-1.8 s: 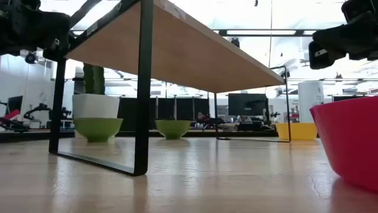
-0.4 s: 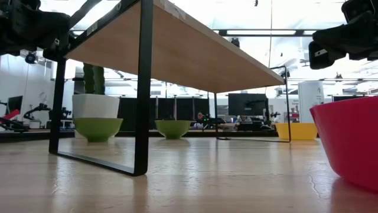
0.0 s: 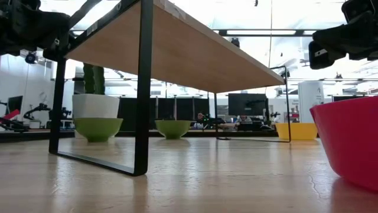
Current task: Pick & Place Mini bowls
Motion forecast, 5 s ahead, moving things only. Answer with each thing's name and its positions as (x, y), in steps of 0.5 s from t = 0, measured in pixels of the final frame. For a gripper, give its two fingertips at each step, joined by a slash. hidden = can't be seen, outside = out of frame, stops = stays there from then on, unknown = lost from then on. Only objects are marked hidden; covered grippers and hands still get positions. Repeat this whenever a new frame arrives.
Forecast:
left gripper: (77, 37)/(80, 37) (77, 37)/(80, 37) (76, 35)/(78, 35) (70, 21)/(73, 22) outside outside outside outside outside outside outside
right gripper: (312, 36)/(314, 38) (309, 35)/(311, 38) (319, 30)/(322, 35) outside outside outside outside outside outside outside outside

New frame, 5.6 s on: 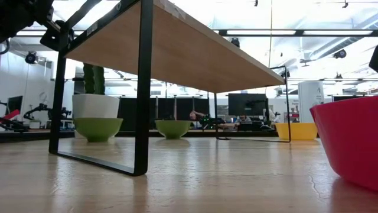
green mini bowl: hidden hidden hidden (293, 16) (267, 32) (240, 48) (233, 51) stops
left gripper: outside outside outside outside outside outside outside (86, 25)/(90, 22) (82, 37)/(88, 34) (85, 62)/(90, 58) (87, 92)/(92, 88)
right gripper: outside outside outside (269, 10)/(273, 16) (249, 24)/(252, 29) (229, 38)/(231, 42) (223, 40)/(226, 45) (228, 20)/(232, 30) (230, 3)/(234, 9) (229, 0)/(232, 6) (227, 0)/(230, 3)

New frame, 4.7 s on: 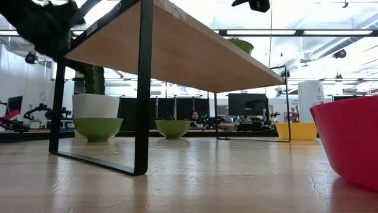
green mini bowl: (98, 129) (98, 129) (98, 129) (96, 128) (96, 114) (100, 95) hidden hidden hidden hidden hidden
left gripper: (86, 72)/(91, 69) (88, 105)/(93, 101) (88, 121)/(93, 114) (88, 129)/(92, 122) (93, 114)/(96, 110) (99, 92)/(102, 89) outside outside outside outside outside

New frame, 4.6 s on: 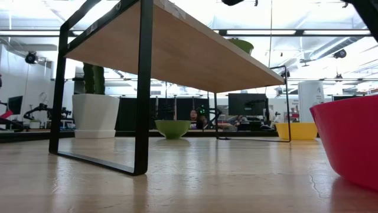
green mini bowl: hidden hidden hidden hidden hidden hidden hidden hidden (219, 8) (222, 21) (228, 29)
right gripper: outside outside outside outside outside outside outside outside outside (227, 10)/(226, 6) (233, 23)/(232, 19)

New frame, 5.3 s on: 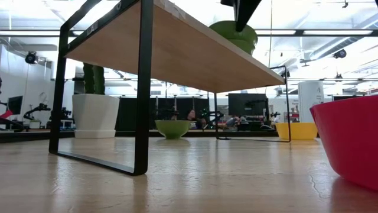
green mini bowl: (233, 37) (234, 39) (235, 42) stops
left gripper: outside outside outside outside outside outside (145, 65)/(155, 59) (151, 82)/(161, 74) (154, 107)/(163, 101) (155, 120)/(160, 116) (155, 125)/(159, 121)
right gripper: (239, 31)/(237, 27) (239, 34)/(237, 30) (240, 36)/(237, 33) (242, 38)/(237, 36) (225, 7)/(224, 4) outside outside outside outside outside outside

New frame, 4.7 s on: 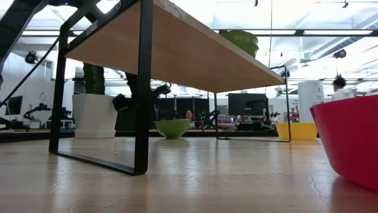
green mini bowl: (172, 128) (173, 127) (174, 126) (175, 122) (176, 101) hidden (202, 17) (210, 6) (206, 5) (200, 8) (200, 3)
left gripper: (155, 125)/(158, 121) (156, 124)/(159, 120) (157, 123)/(160, 120) (158, 118)/(161, 115) (160, 100)/(162, 97) (164, 67)/(166, 63) (183, 27)/(185, 22) (197, 18)/(197, 12) (191, 13)/(192, 7) (181, 7)/(183, 2) (180, 6)/(182, 1)

